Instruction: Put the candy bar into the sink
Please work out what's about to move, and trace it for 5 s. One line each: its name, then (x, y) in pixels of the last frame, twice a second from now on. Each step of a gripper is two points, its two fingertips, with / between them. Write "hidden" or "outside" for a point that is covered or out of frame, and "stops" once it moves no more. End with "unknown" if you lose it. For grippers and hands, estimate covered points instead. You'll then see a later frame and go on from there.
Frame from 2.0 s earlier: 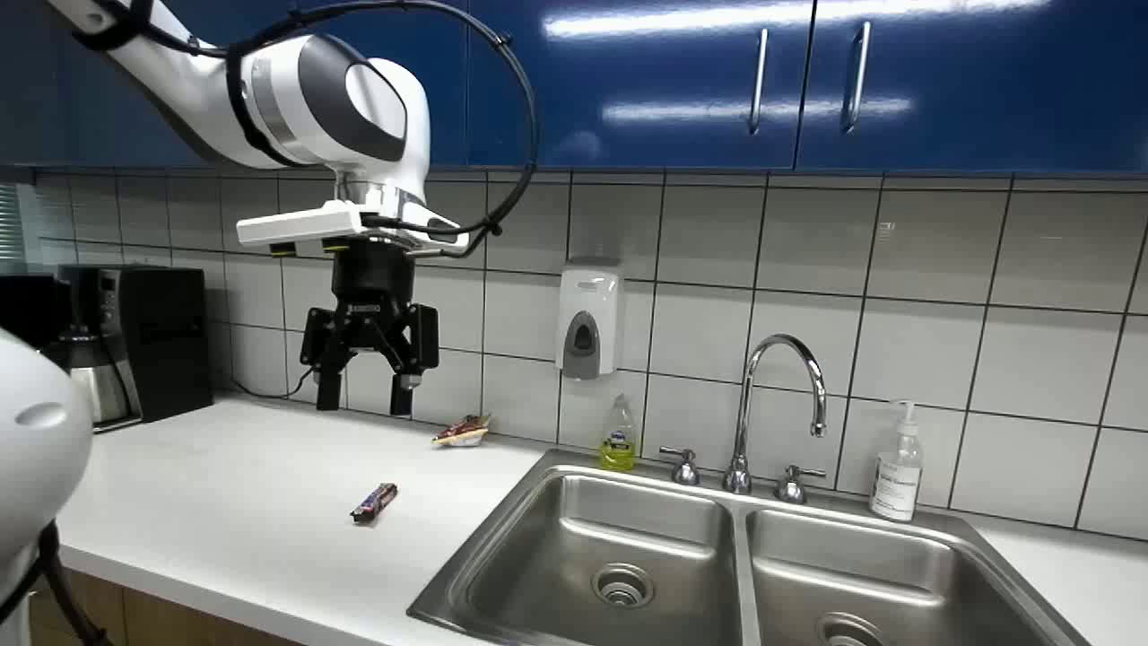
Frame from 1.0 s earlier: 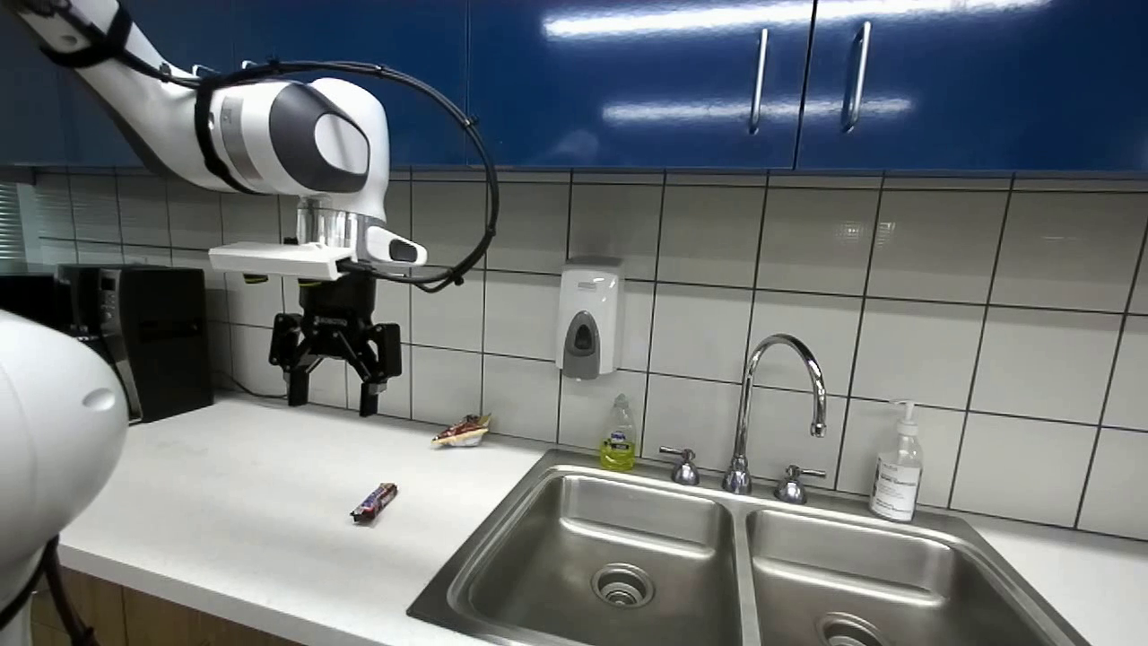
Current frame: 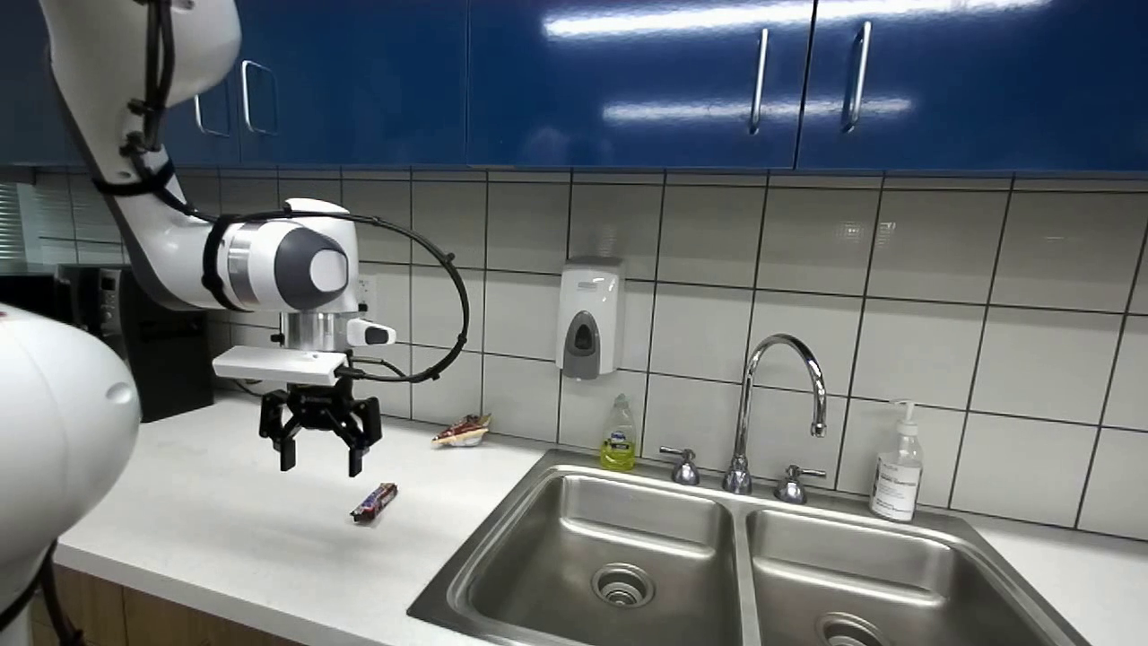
wrapped candy bar: (373, 502) (373, 502) (373, 502) (373, 502) (373, 502) (373, 502) (374, 502) (377, 502) (383, 498) (400, 483) (417, 467)
gripper: (354, 473)/(290, 469) (373, 479)/(314, 476) (397, 486)/(344, 483) (405, 490)/(355, 487) (406, 497)/(356, 493) (406, 500)/(356, 497) (403, 503)/(358, 500) (388, 510)/(373, 509) (387, 508)/(379, 508) (396, 485)/(388, 484) (418, 472)/(410, 471)

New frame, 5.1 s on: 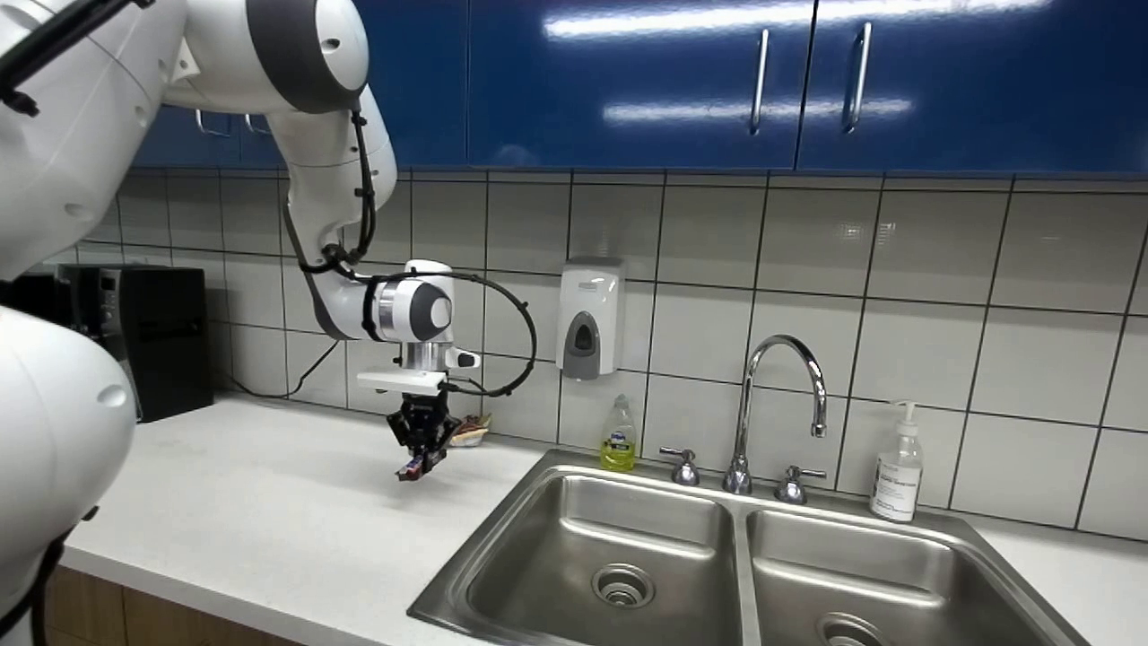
wrapped candy bar: (420, 465) (492, 482) (565, 499) (582, 537) (590, 576) (590, 600) (591, 619) (591, 627) (590, 634) stops
gripper: (426, 471)/(419, 470) (508, 481)/(501, 479) (572, 509)/(564, 506) (589, 549)/(581, 546) (596, 589)/(589, 585) (595, 608)/(588, 604) (597, 636)/(590, 631) (596, 642)/(589, 637) outside/(586, 642) stops

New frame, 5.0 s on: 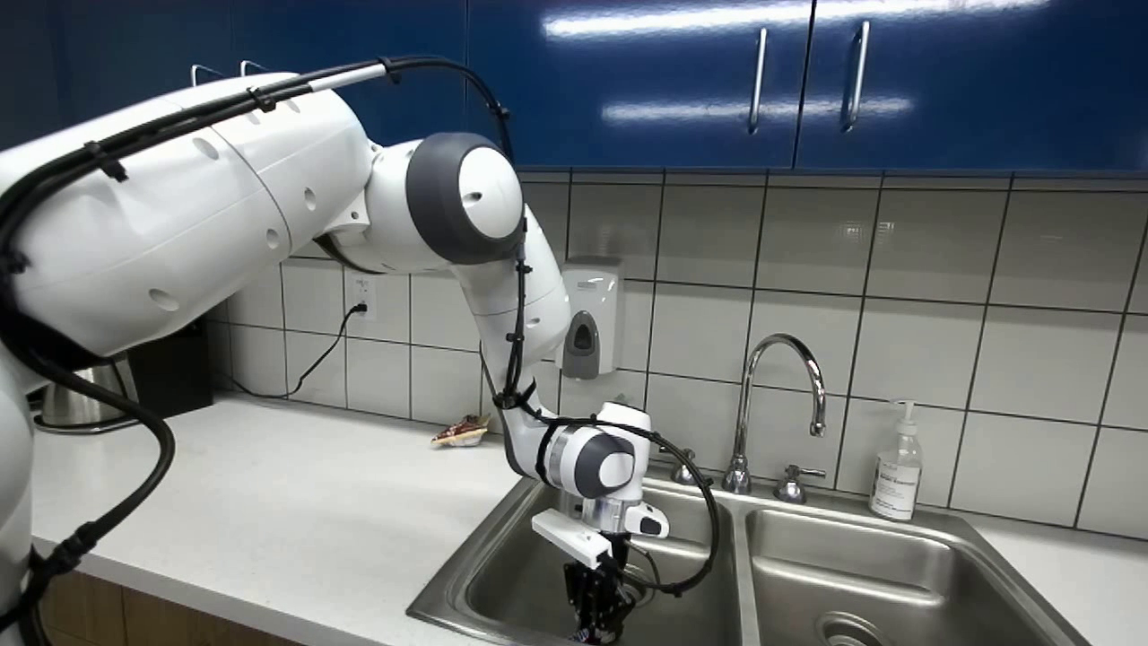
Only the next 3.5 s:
gripper: outside/(583, 644) outside/(575, 626) (621, 623)/(580, 596) (623, 597)/(577, 574) (602, 574)/(550, 558) (567, 543)/(512, 528) (528, 542)/(467, 528) (479, 561)/(410, 544)

